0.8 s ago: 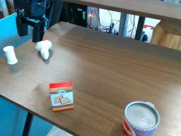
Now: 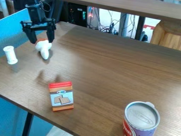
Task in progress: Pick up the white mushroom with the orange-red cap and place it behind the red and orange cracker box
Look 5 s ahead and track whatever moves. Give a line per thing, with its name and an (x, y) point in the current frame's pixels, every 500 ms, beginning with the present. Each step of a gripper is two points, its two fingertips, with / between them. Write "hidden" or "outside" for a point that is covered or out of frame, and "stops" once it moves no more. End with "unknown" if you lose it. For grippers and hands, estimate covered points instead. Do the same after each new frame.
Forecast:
white mushroom with orange-red cap: (44, 48) (44, 48) (44, 48) (46, 48) (48, 47) (52, 35) (64, 48) (70, 65) (74, 72) (78, 71) (79, 71)
black robot gripper: (34, 43)/(51, 42) (36, 47)/(54, 47) (39, 52)/(56, 52) (42, 55)/(56, 55) (45, 56)/(55, 57) (45, 45)/(53, 47) (52, 59)/(57, 62) (56, 74)/(62, 79) (60, 79)/(66, 84) (53, 68)/(60, 74) (36, 52)/(46, 59)

